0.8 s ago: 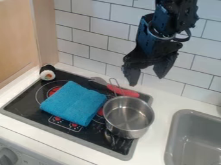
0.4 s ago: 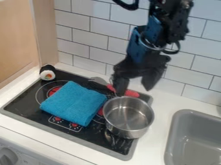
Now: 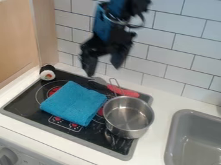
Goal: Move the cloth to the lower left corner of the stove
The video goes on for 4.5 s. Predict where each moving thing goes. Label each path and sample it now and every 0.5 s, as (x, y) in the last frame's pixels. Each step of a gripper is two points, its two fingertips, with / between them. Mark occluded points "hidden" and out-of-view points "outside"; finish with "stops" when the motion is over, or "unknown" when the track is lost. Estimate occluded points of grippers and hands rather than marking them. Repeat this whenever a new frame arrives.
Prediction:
folded blue cloth: (74, 103) (74, 103) (74, 103) (74, 103) (75, 102) (59, 102) (44, 102) (22, 102) (14, 103) (12, 104)
black robot gripper: (90, 76)/(117, 68) (65, 83)/(92, 72) (59, 101)/(84, 90) (58, 109)/(82, 99) (60, 114)/(83, 104) (44, 114)/(67, 104) (28, 115)/(52, 103) (5, 115)/(29, 102) (0, 116)/(20, 103) (0, 109)/(16, 96)

